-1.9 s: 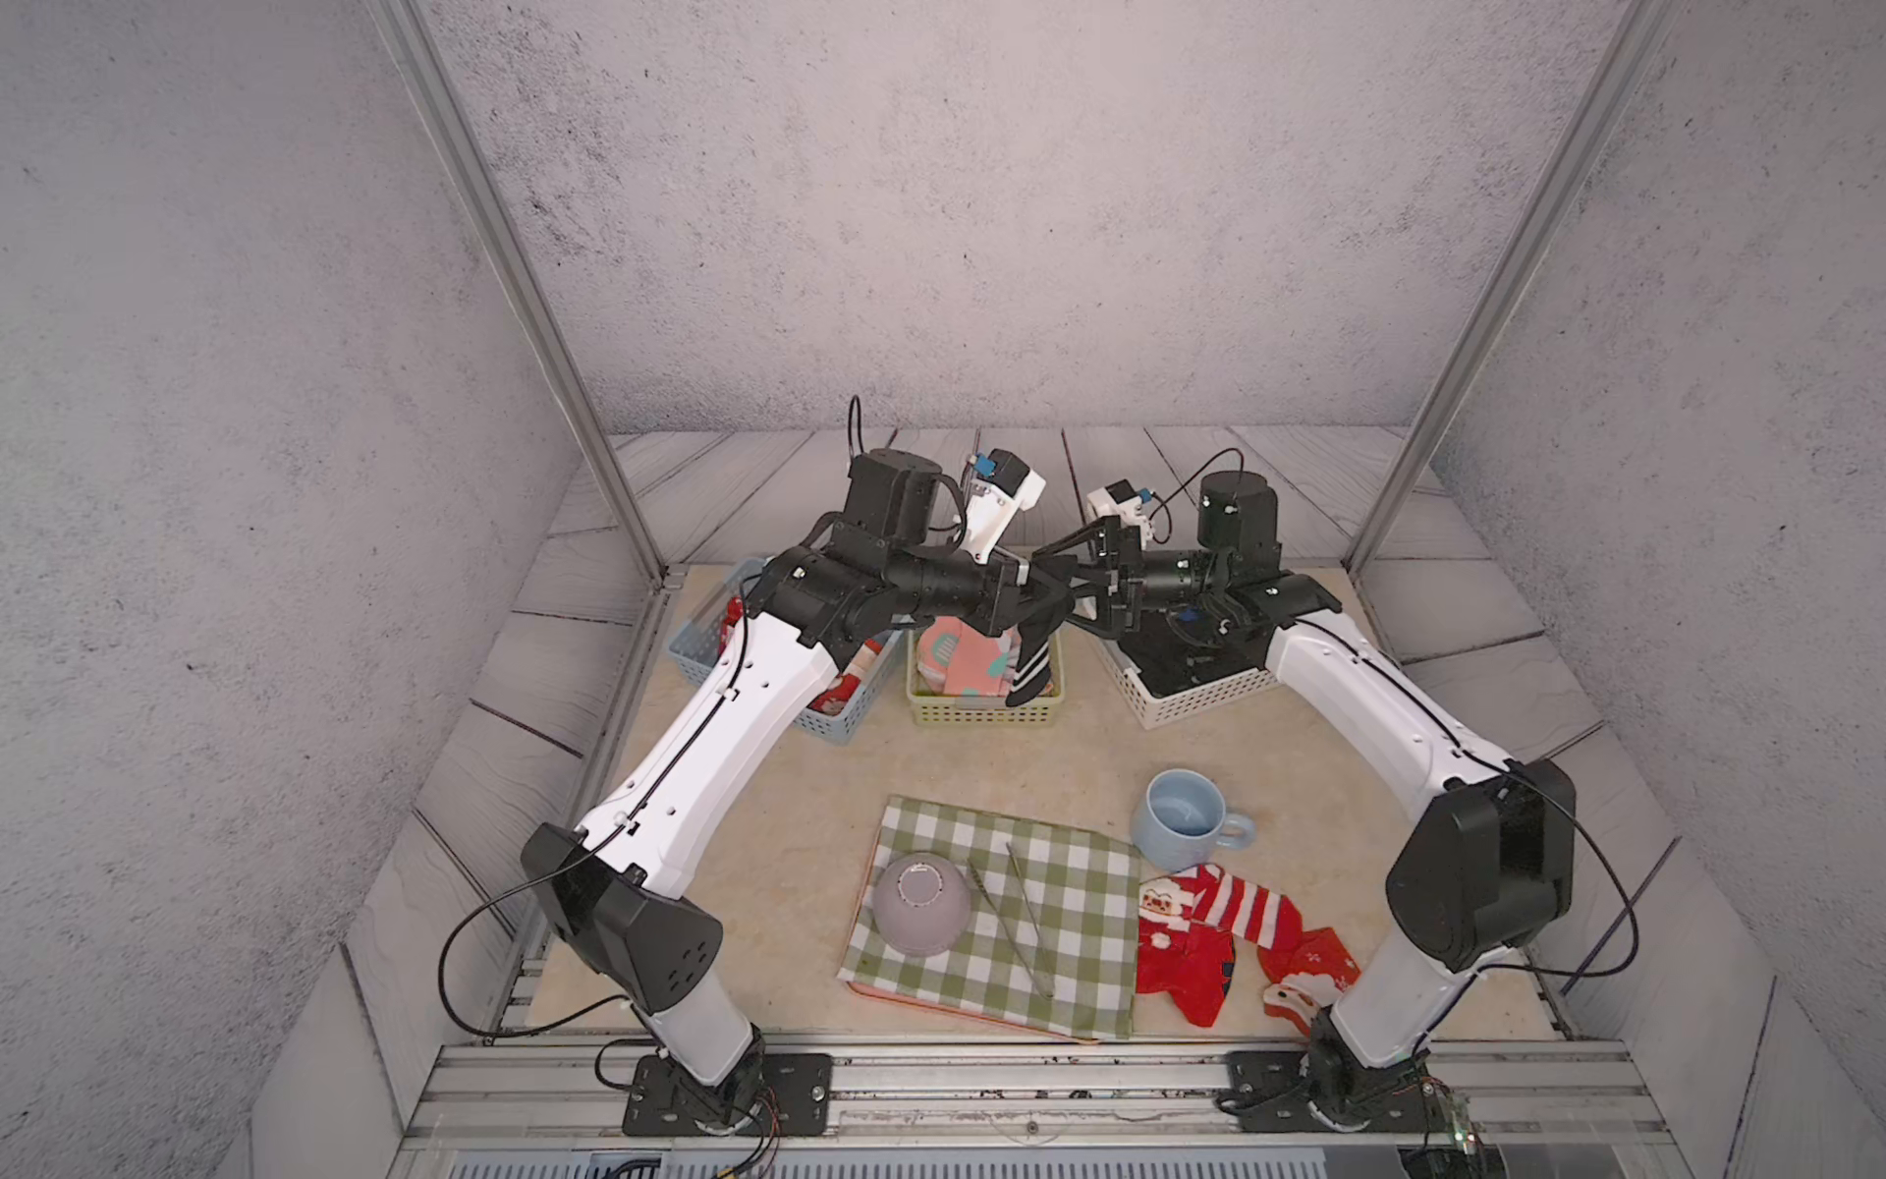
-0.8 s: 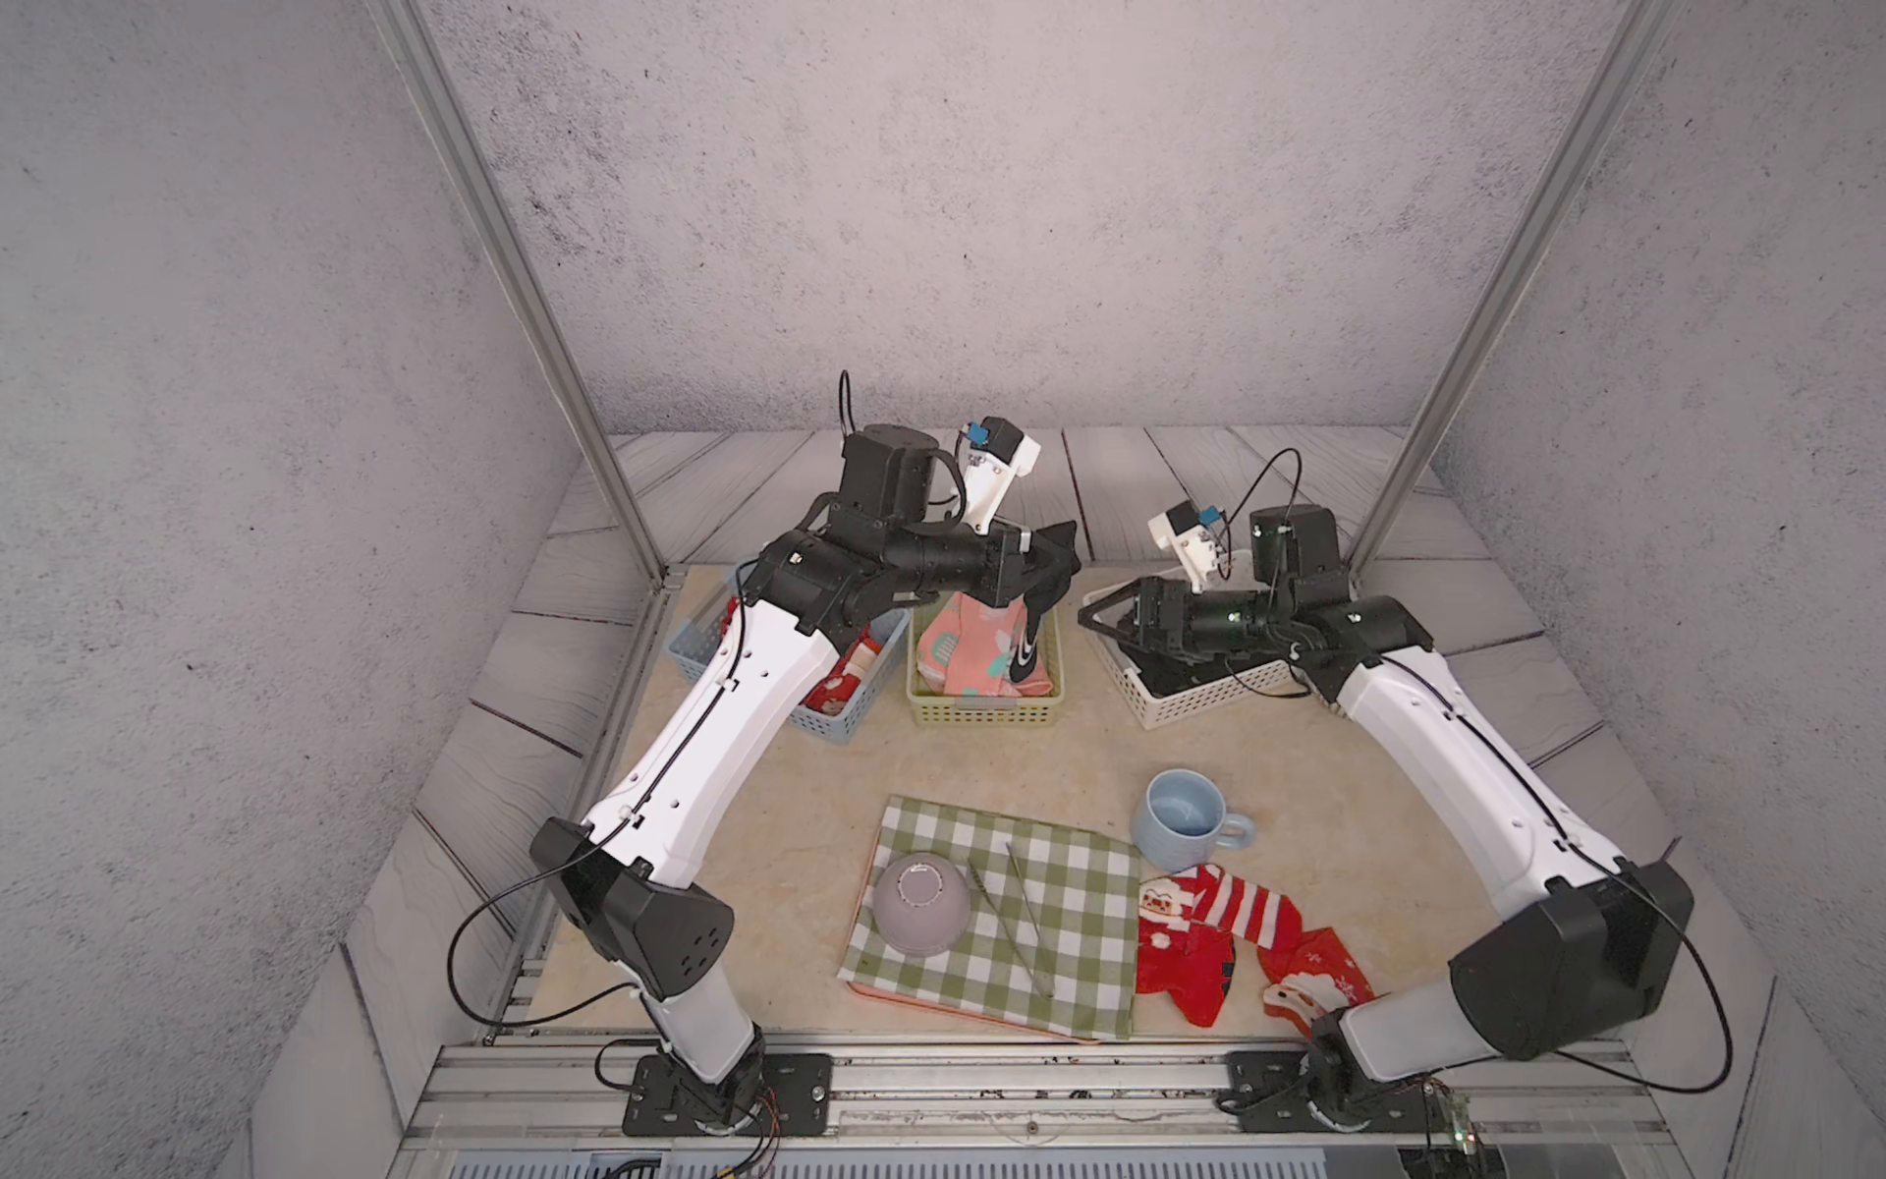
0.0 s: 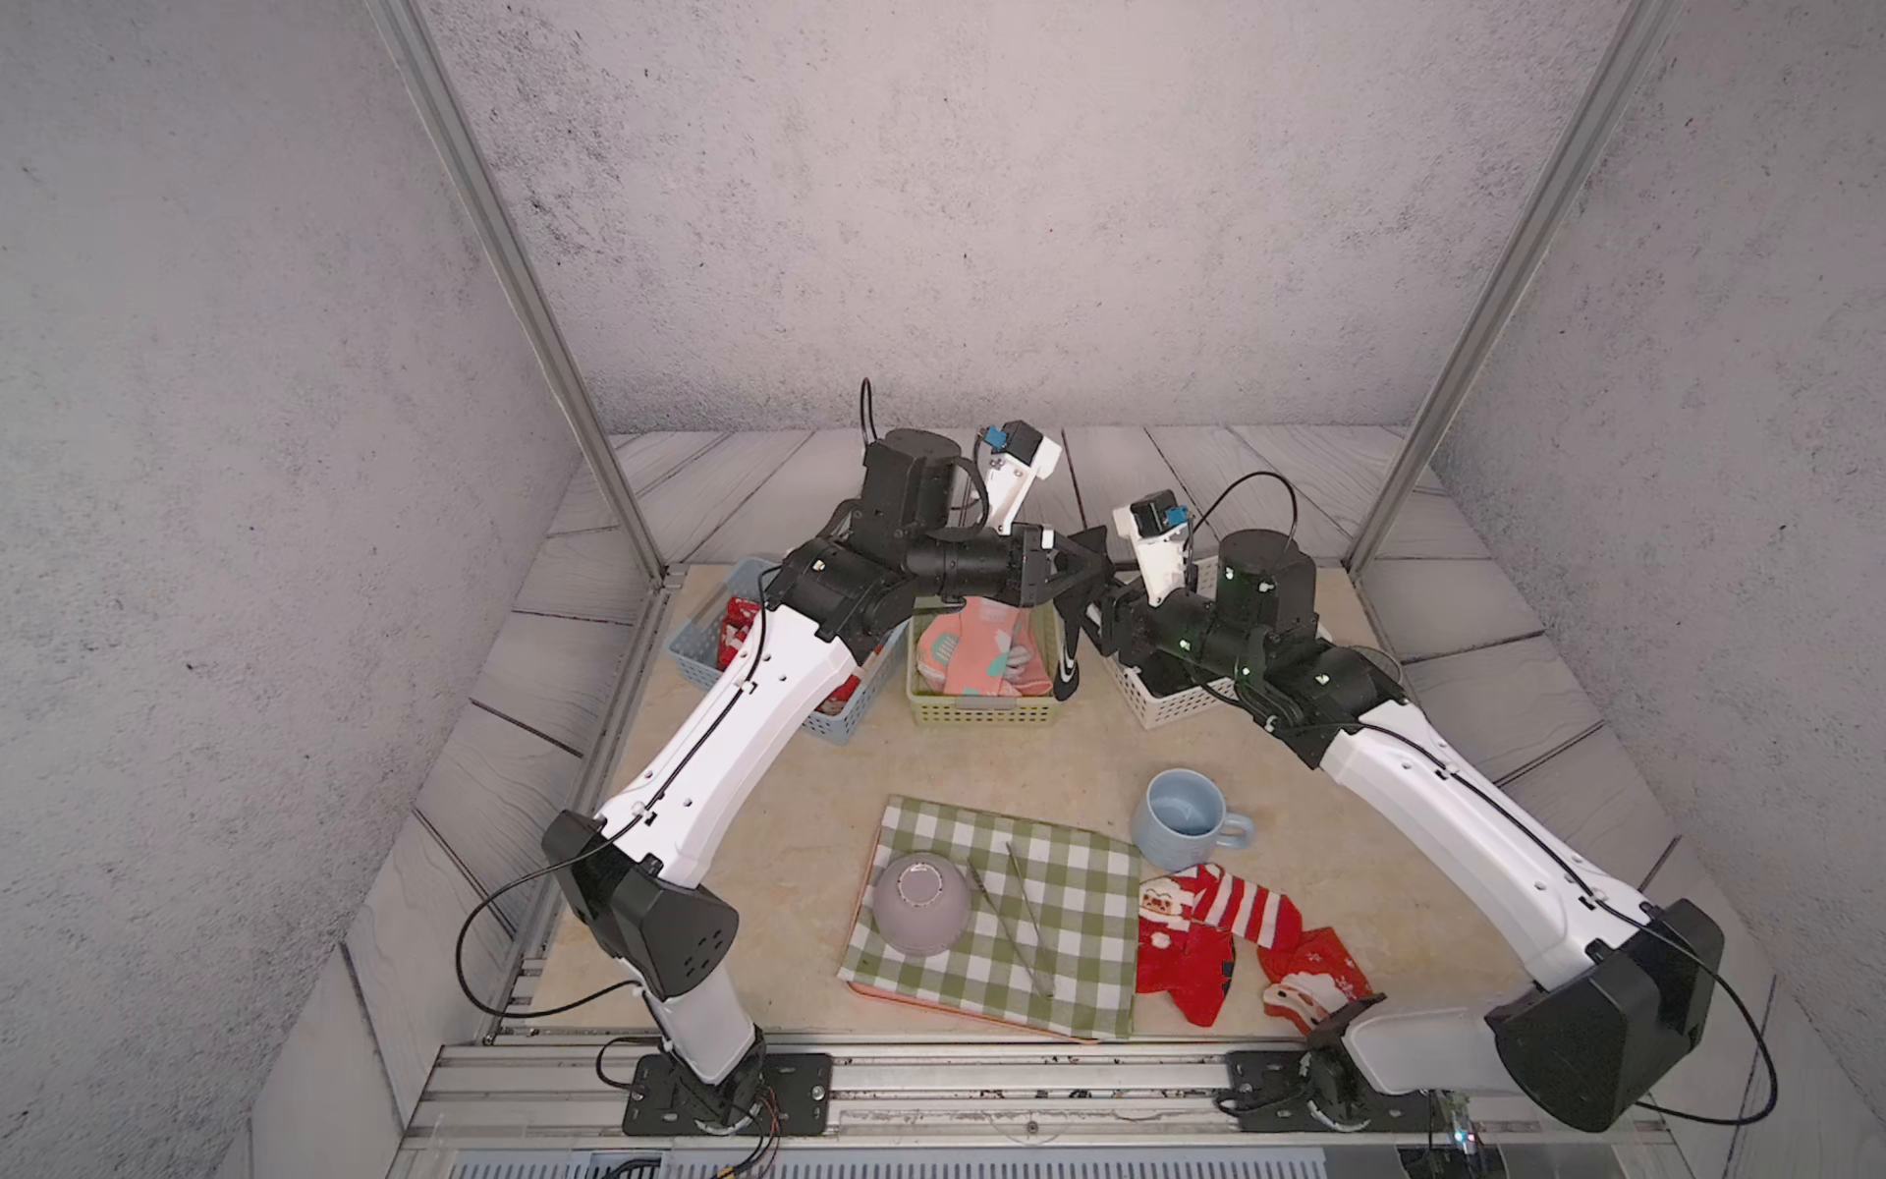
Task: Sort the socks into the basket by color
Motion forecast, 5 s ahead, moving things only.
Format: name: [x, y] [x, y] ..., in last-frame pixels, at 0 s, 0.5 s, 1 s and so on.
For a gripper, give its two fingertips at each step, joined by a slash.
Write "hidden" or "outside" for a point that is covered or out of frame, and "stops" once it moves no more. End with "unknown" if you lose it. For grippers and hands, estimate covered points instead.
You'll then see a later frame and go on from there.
black sock with white stripes: [1076, 613] [1093, 589] [1167, 584] [1196, 613] [1196, 619] [1185, 625] [1177, 632] stops
robot's left gripper: [1097, 562]/[1098, 563] [1065, 565]/[1107, 569] [961, 594]/[1026, 591] [936, 605]/[1003, 606] [940, 611]/[1006, 609] [944, 607]/[1008, 606] [940, 618]/[1006, 617] [934, 629]/[1001, 634] [955, 656]/[1022, 667] [961, 671]/[1027, 684] [957, 671]/[1024, 685]
robot's right gripper: [1059, 594]/[1095, 573] [1107, 539]/[1110, 538] [1170, 552]/[1172, 553] [1181, 621]/[1196, 624] [1177, 621]/[1230, 629] [1189, 596]/[1215, 602] [1138, 643]/[1160, 649] [1146, 594]/[1210, 609] [1206, 746]/[1286, 771] [1231, 876]/[1309, 912] [1212, 918]/[1282, 956]

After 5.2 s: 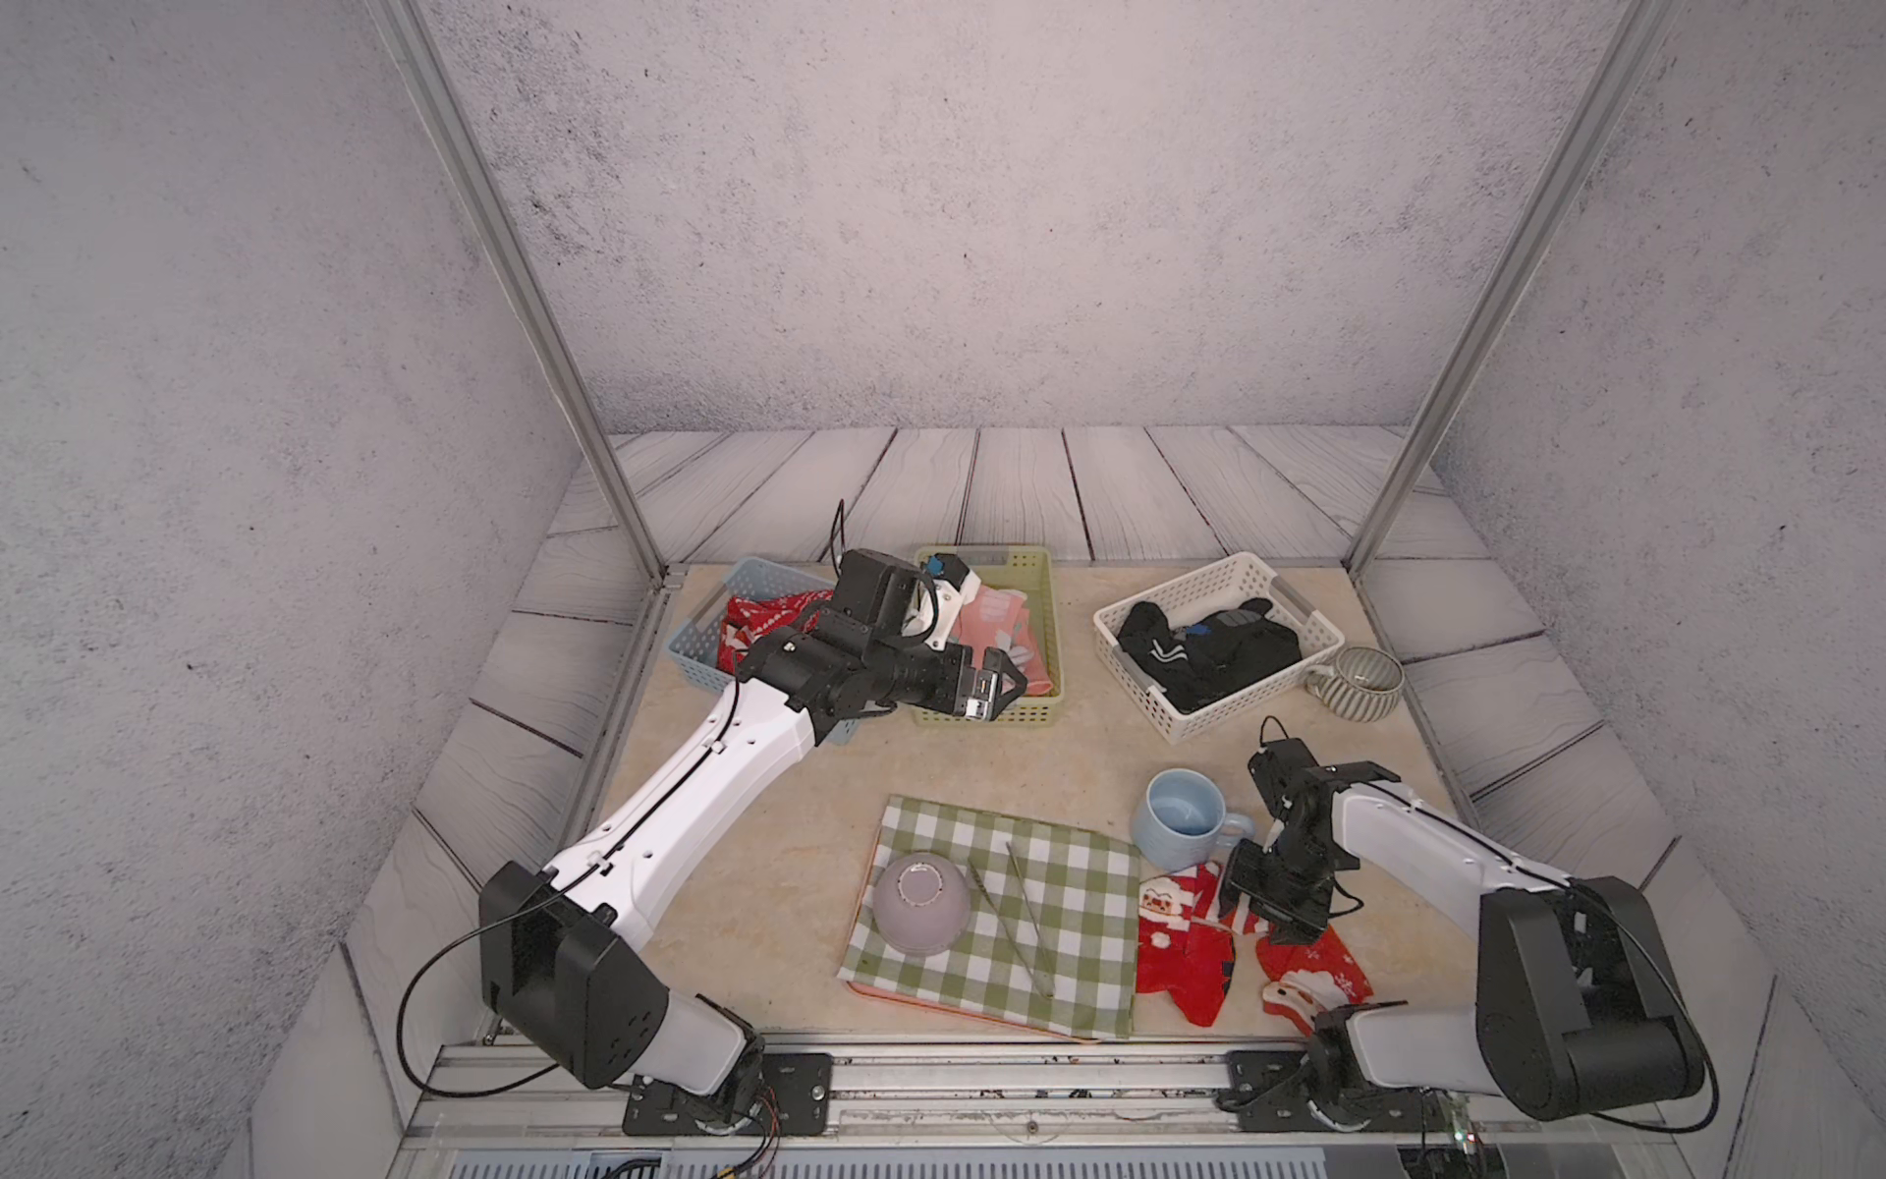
red and white striped sock: [1229, 908] [1221, 900] [1212, 893] [1209, 877] [1229, 825] [1204, 695] [1182, 625] [1161, 627] [1073, 619] [923, 611] [849, 621]
robot's left gripper: [957, 671]/[1024, 685] [957, 671]/[1023, 685] [957, 670]/[1024, 684] [961, 663]/[1027, 677] [985, 646]/[1046, 662] [1057, 637]/[1107, 682] [1122, 633]/[1172, 698] [1143, 609]/[1187, 652] [1119, 615]/[1120, 616] [883, 558]/[885, 559] [824, 628]/[826, 628]
robot's right gripper: [1223, 914]/[1271, 941] [1227, 900]/[1264, 921] [1247, 891]/[1249, 892] [1256, 868]/[1258, 869] [1257, 774]/[1259, 775] [1233, 651]/[1235, 652] [1193, 580]/[1194, 581] [1166, 584]/[1167, 585] [1158, 572]/[1186, 587] [1168, 571]/[1217, 597] [1170, 594]/[1222, 619]

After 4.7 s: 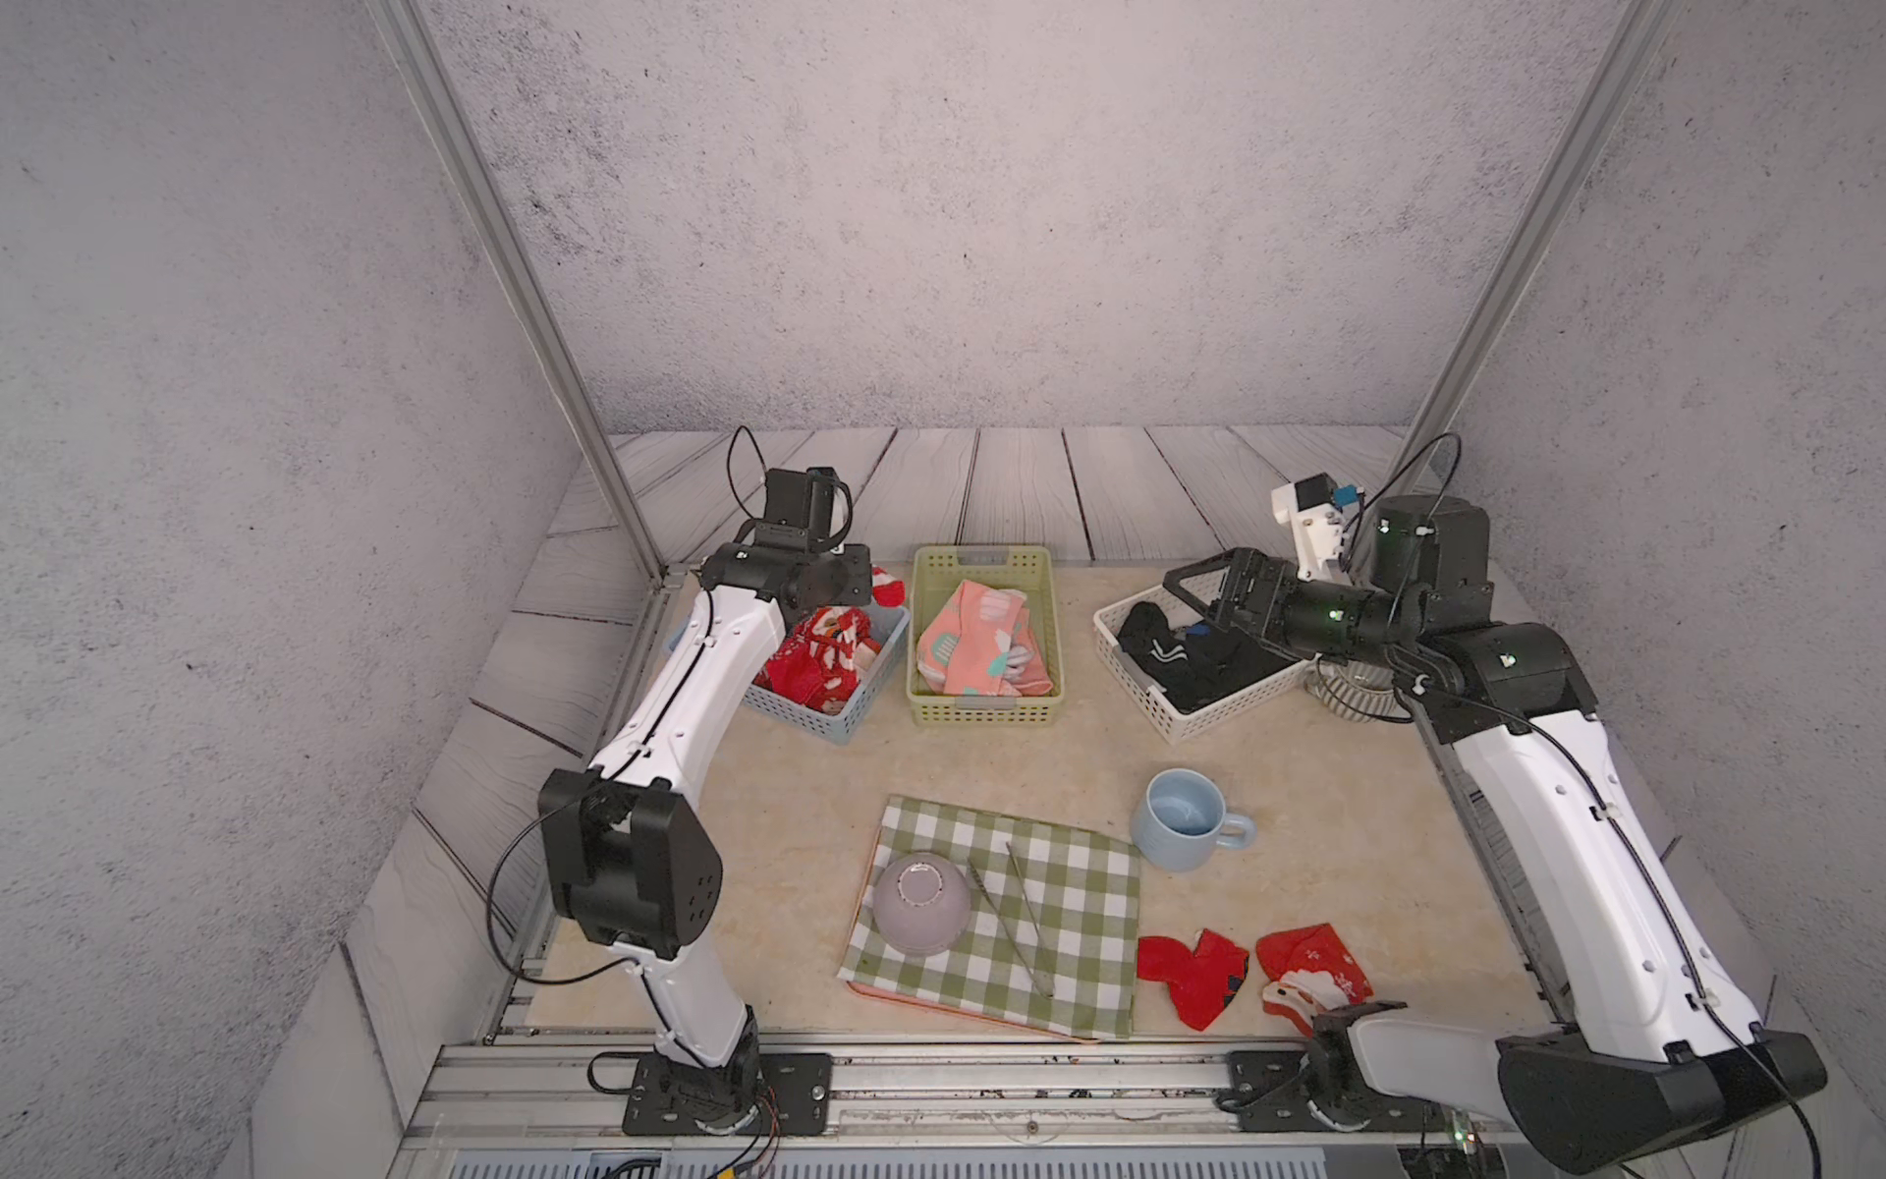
red and white striped sock: [858, 610] [843, 629] [834, 641] stops
plain red sock: [1193, 976] [1193, 976] [1193, 976] [1193, 976] [1193, 976] [1193, 976] [1193, 976] [1192, 980] [1191, 984] [1193, 961] [1170, 830]
robot's left gripper: [847, 575]/[849, 575] [815, 644]/[816, 644] [796, 649]/[834, 646] [781, 602]/[849, 593] [791, 590]/[861, 580] [837, 621]/[908, 618] [844, 644]/[915, 643] [852, 651]/[923, 651] [857, 652]/[926, 652] [859, 648]/[928, 647] [916, 650]/[980, 664]
robot's right gripper: [1168, 579]/[1218, 605] [1172, 603]/[1224, 629] [1169, 616]/[1222, 642] [1164, 644]/[1221, 671] [1178, 773]/[1248, 805] [1179, 889]/[1261, 916] [1174, 949]/[1256, 966] [1187, 976]/[1241, 983] [1185, 972]/[1241, 978] [1215, 961]/[1219, 961] [1194, 831]/[1198, 832]

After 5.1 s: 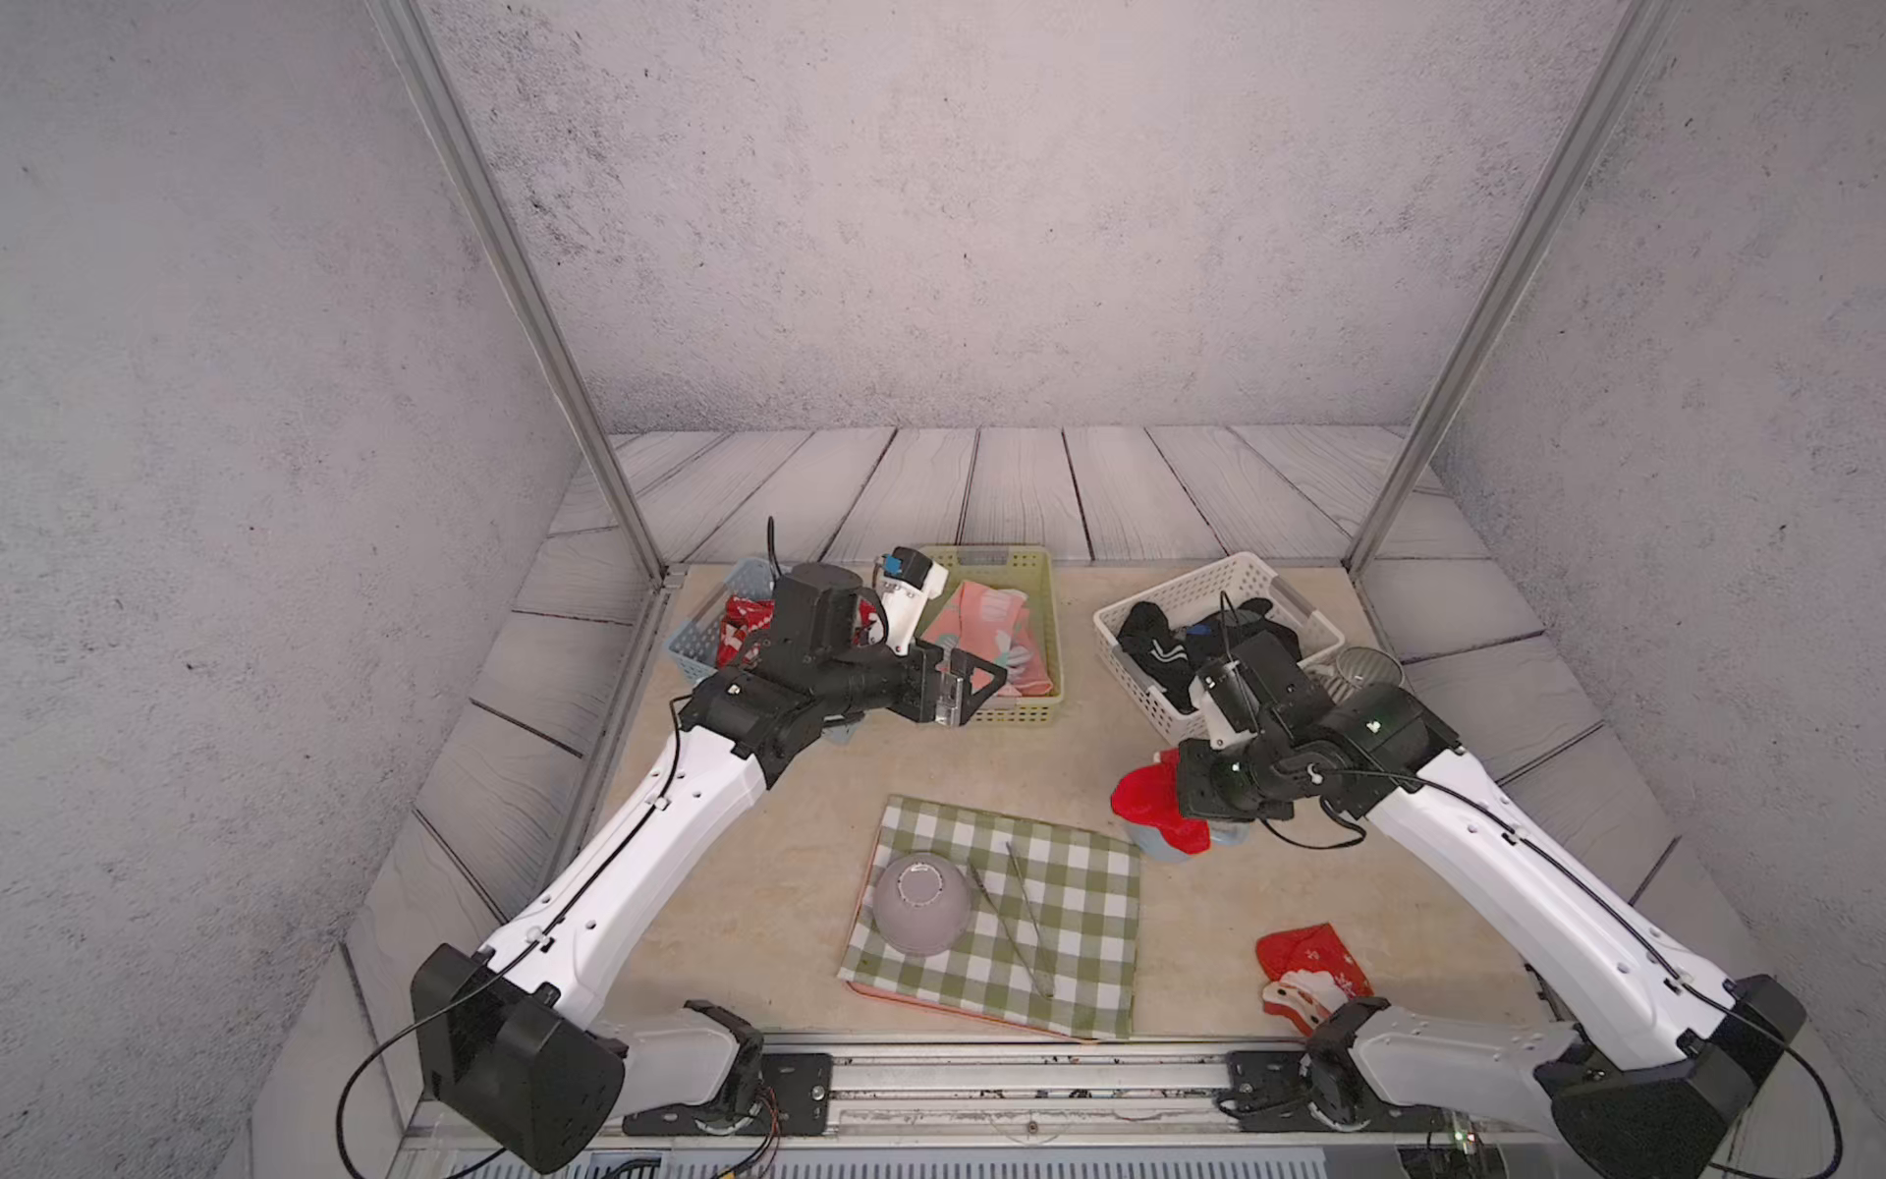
plain red sock: [1164, 799] [1087, 678] [1065, 654] [1011, 625] [810, 589] [793, 640] [793, 657] stops
red Santa sock: [1311, 979] [1311, 979] [1311, 979] [1311, 979] [1311, 979] [1311, 979] [1311, 979] [1311, 979] [1310, 973] [1305, 948] [1300, 923]
robot's left gripper: [942, 654]/[1003, 674] [1034, 676]/[1079, 709] [1081, 676]/[1088, 680] [1025, 645]/[1028, 645] [832, 593]/[836, 591] [810, 659]/[814, 659] [798, 675]/[828, 670] [771, 614]/[840, 601] [785, 600]/[852, 585] [791, 597]/[856, 582] [809, 592]/[873, 580]
robot's right gripper: [1184, 795]/[1188, 796] [1102, 677]/[1105, 677] [1075, 656]/[1078, 656] [1098, 615]/[1161, 627] [1152, 677]/[1222, 693] [1181, 725]/[1257, 747] [1216, 788]/[1298, 823] [1230, 849]/[1315, 892] [1240, 942]/[1317, 983] [1277, 962]/[1282, 965] [1292, 907]/[1295, 909]

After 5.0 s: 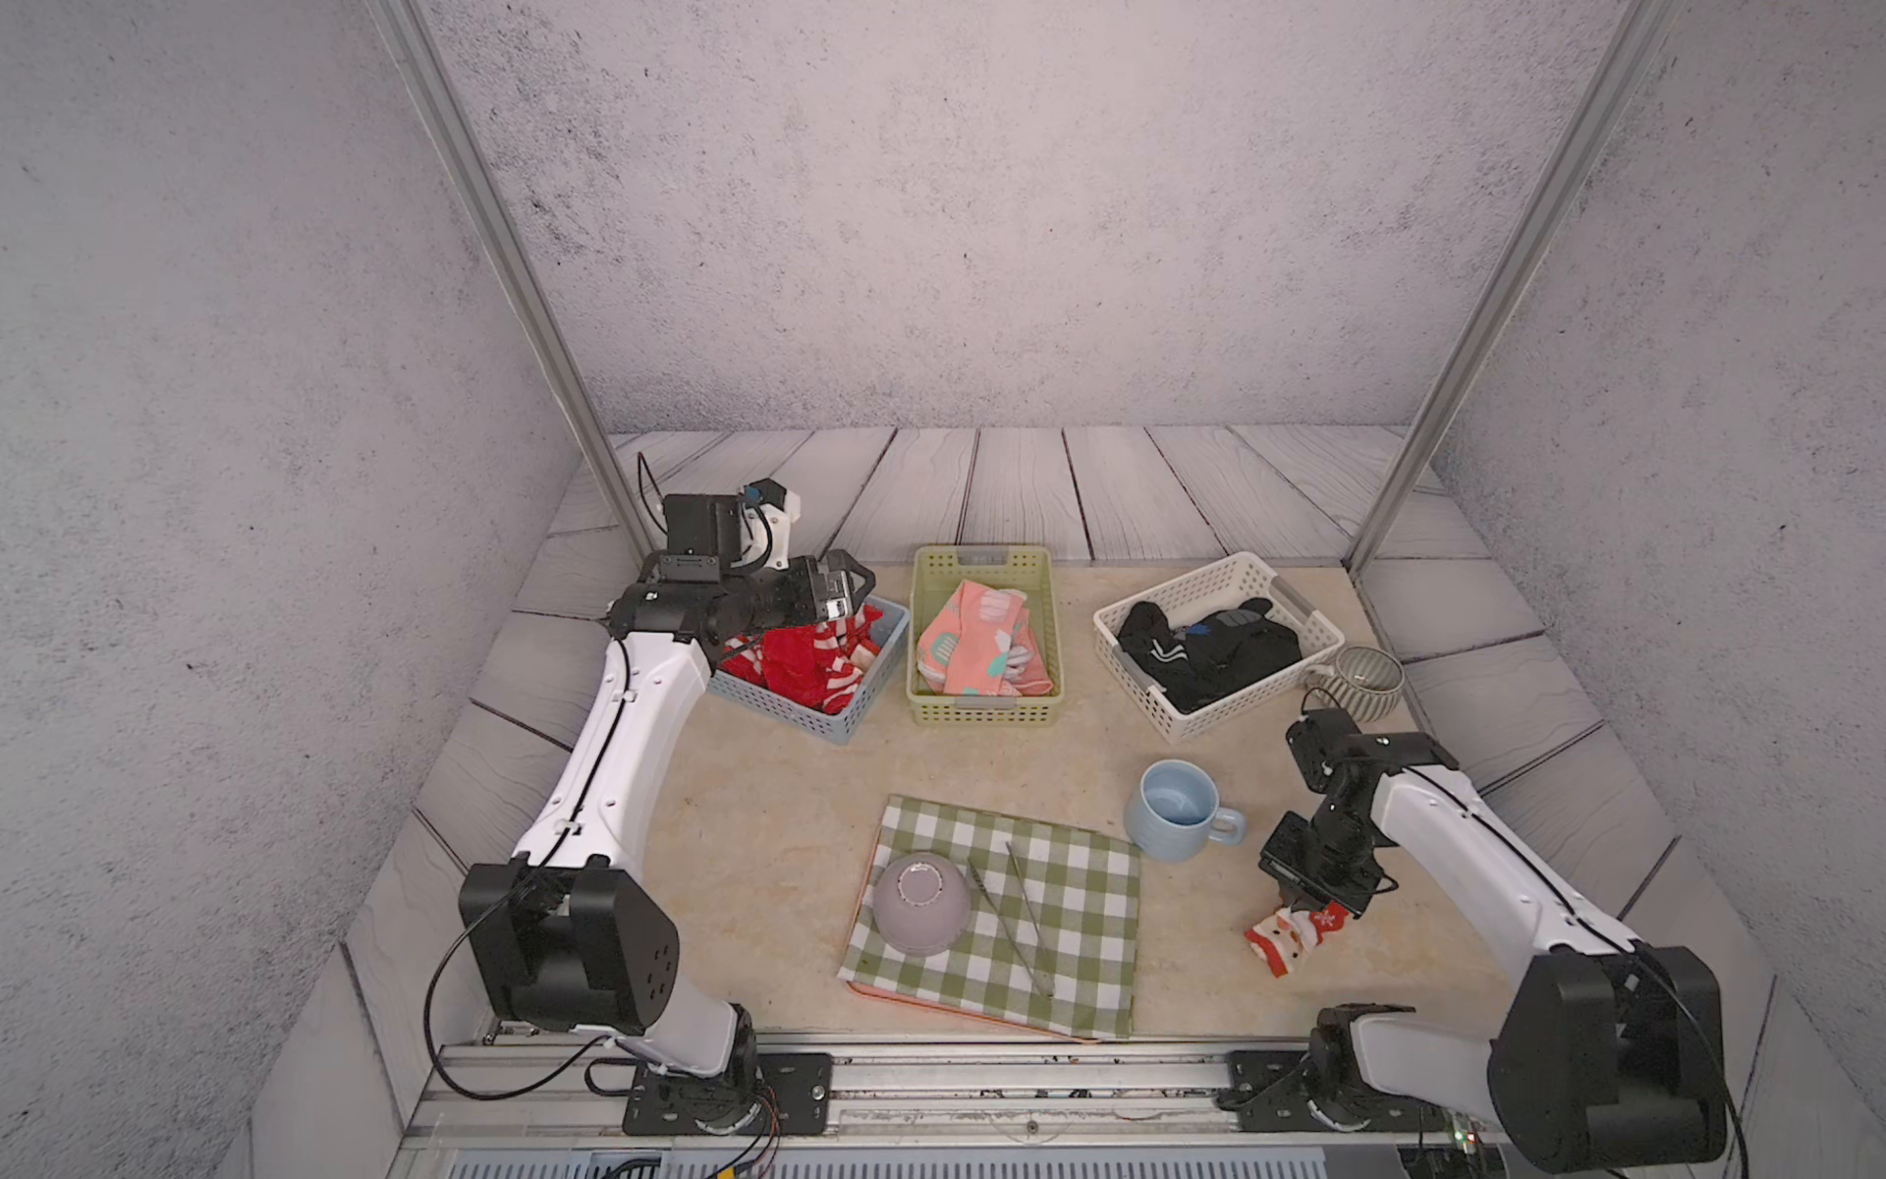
red Santa sock: [1300, 923] [1275, 786] [1249, 648] [1208, 607] [1199, 604] [1176, 620] [1153, 636] [1076, 669] [949, 631] [790, 616] [760, 589]
robot's left gripper: [809, 592]/[873, 580] [892, 572]/[953, 583] [984, 595]/[1040, 623] [1078, 627]/[1125, 687] [1118, 633]/[1166, 708] [1138, 617]/[1178, 675] [1151, 637]/[1153, 640] [1066, 595]/[1068, 597] [908, 554]/[910, 555] [769, 509]/[771, 509] [705, 523]/[707, 523]
robot's right gripper: [1292, 907]/[1295, 910] [1317, 768]/[1320, 770] [1243, 663]/[1245, 664] [1205, 619]/[1206, 620] [1193, 615]/[1194, 617] [1187, 616]/[1188, 618] [1182, 615]/[1189, 627] [1178, 595]/[1196, 624] [1180, 603]/[1202, 629] [1173, 614]/[1199, 639] [1176, 619]/[1203, 644]

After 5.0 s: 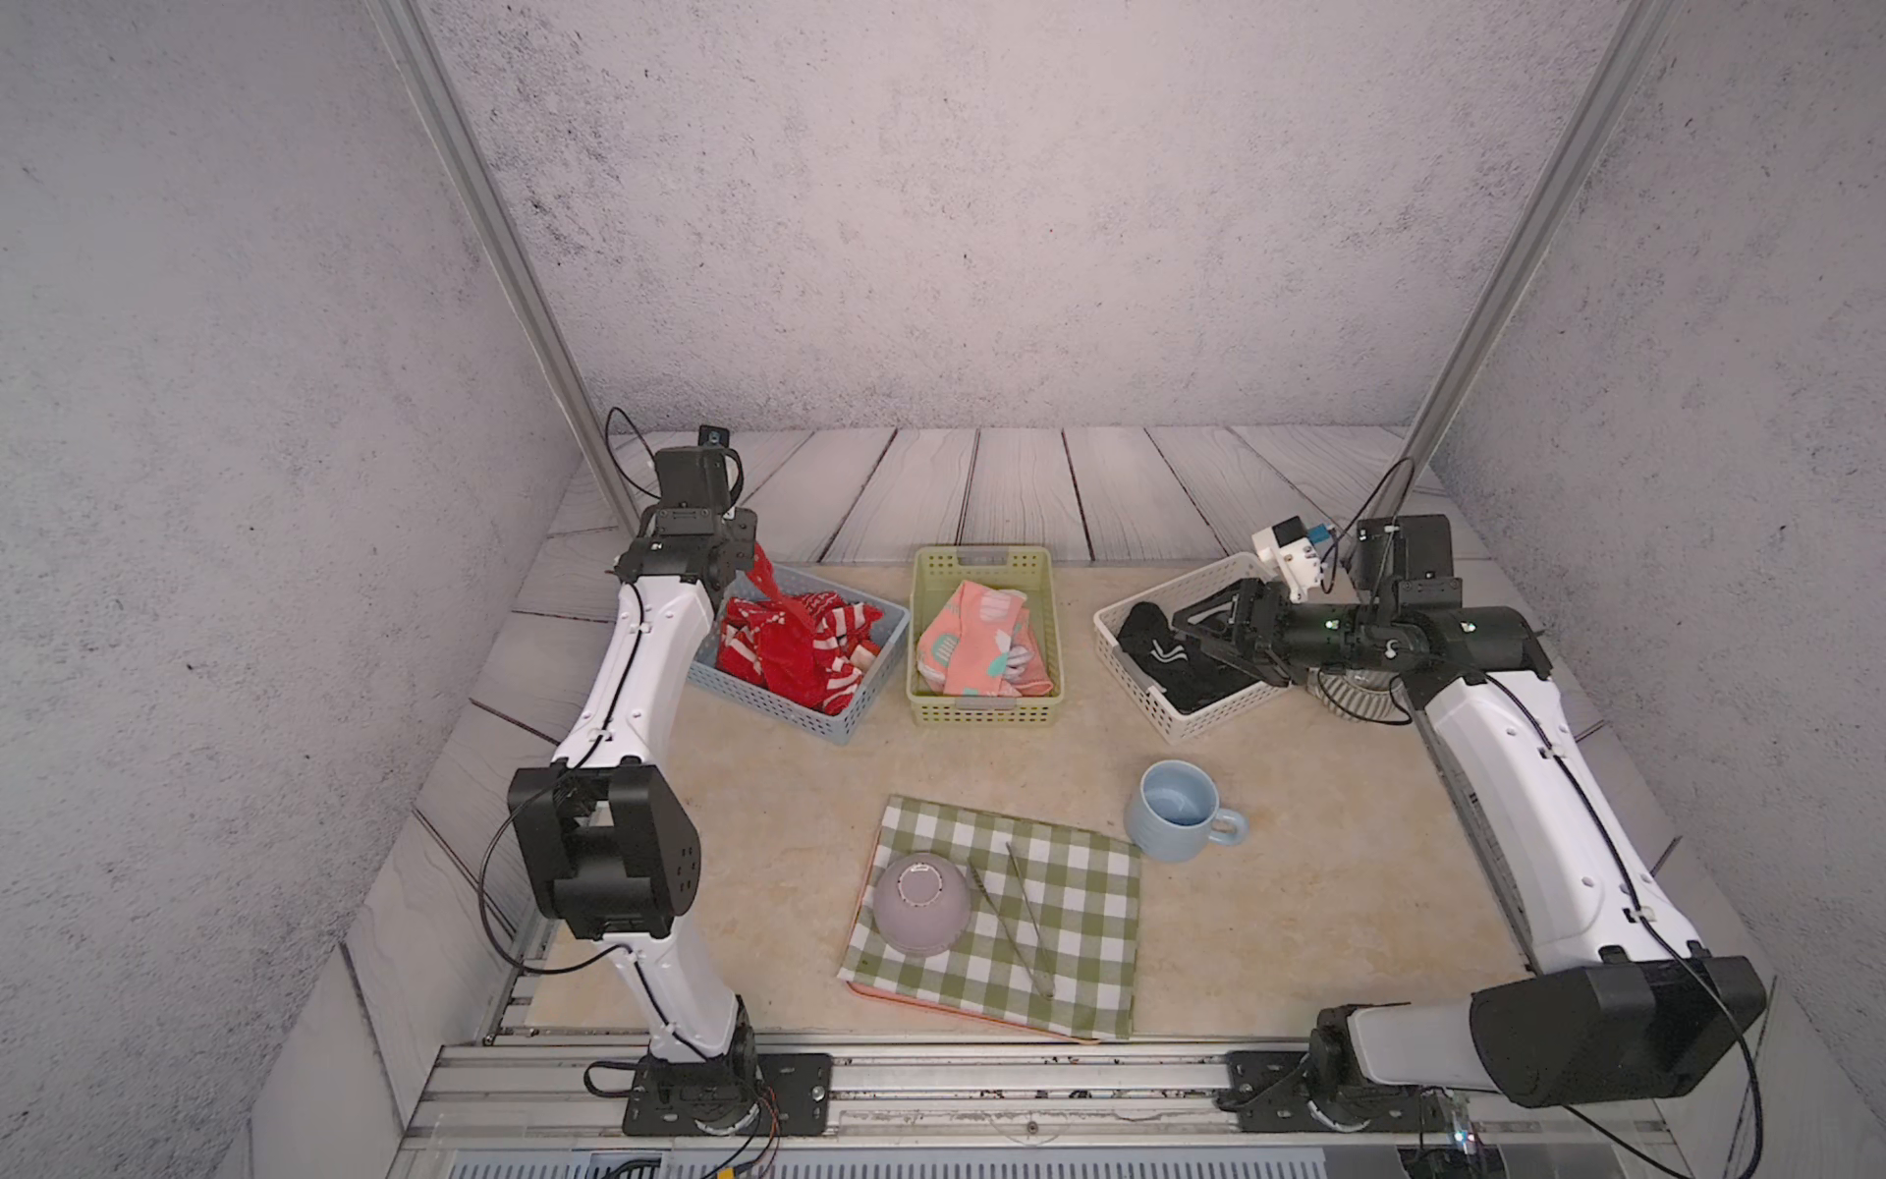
red Santa sock: [760, 589] [763, 631] stops
robot's left gripper: [705, 523]/[707, 523] [736, 581]/[739, 581] [756, 610]/[766, 610] [755, 628]/[791, 624] [740, 610]/[806, 604] [738, 598]/[808, 593] [742, 573]/[814, 566] [741, 580]/[816, 574] [750, 666]/[826, 665] [733, 692]/[811, 689] [710, 696]/[787, 690]
robot's right gripper: [1176, 619]/[1203, 644] [1174, 622]/[1201, 647] [1174, 624]/[1201, 650] [1175, 624]/[1202, 650] [1174, 624]/[1202, 650] [1173, 625]/[1207, 656] [1187, 636]/[1245, 669] [1220, 635]/[1290, 652] [1264, 690]/[1340, 711] [1304, 719]/[1378, 750] [1282, 720]/[1350, 746]

